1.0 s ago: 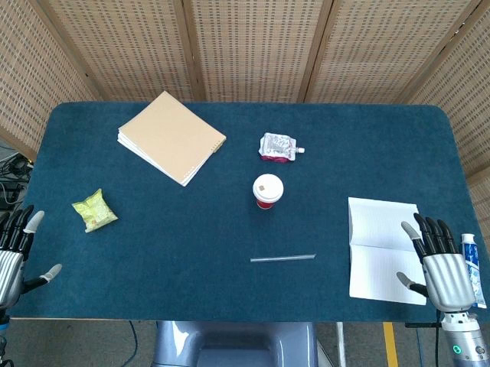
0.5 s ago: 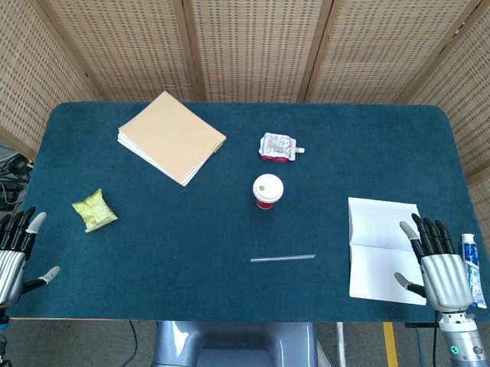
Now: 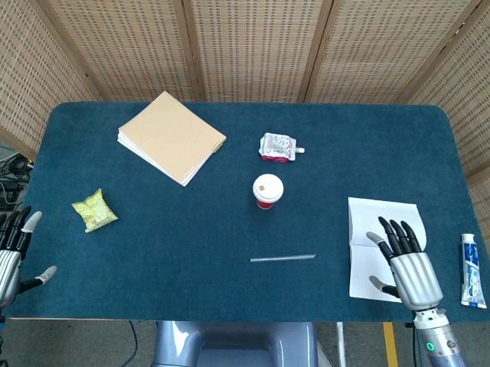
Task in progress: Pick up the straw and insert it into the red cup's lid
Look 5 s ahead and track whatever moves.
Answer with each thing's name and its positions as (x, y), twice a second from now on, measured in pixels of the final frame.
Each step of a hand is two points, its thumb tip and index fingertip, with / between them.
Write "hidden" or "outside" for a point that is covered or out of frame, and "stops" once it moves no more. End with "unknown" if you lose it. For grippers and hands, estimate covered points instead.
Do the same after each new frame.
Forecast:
clear plastic straw: (283, 258) (283, 258) (283, 258) (283, 258) (283, 258) (283, 258) (283, 258) (284, 252) (292, 206) (296, 153) (279, 148)
left robot hand: (56, 267)/(41, 213) (54, 266)/(39, 211) (57, 265)/(43, 210) (57, 265)/(42, 209) (58, 265)/(44, 209) (59, 265)/(47, 209) (60, 265)/(48, 209) (60, 265)/(47, 209) (60, 262)/(47, 207) (66, 257)/(54, 203) (70, 253)/(60, 200)
right robot hand: (370, 277)/(367, 233) (314, 268)/(312, 247) (289, 262)/(289, 249) (277, 265)/(276, 253) (273, 265)/(273, 255) (273, 262)/(273, 256) (273, 261)/(273, 257) (276, 255)/(275, 250) (289, 209)/(288, 203) (296, 154)/(297, 149) (279, 149)/(280, 144)

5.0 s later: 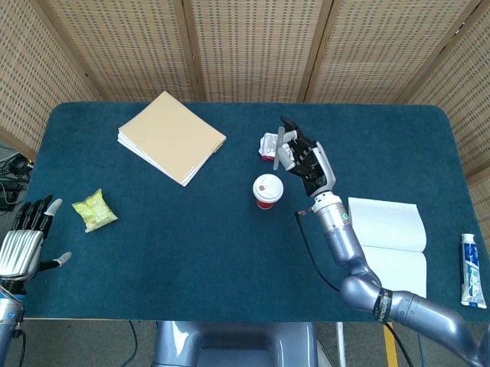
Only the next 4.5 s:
clear plastic straw: (279, 148) (268, 161) (262, 167) (261, 168) (261, 169) (262, 170) (260, 179) (263, 192) stops
right robot hand: (279, 149)/(280, 144) (268, 161)/(269, 155) (262, 167)/(264, 161) (260, 168)/(262, 162) (261, 168)/(262, 162) (262, 169)/(263, 163) (260, 171)/(260, 164) (262, 172)/(262, 162) (283, 182)/(287, 152) (337, 210)/(350, 155)

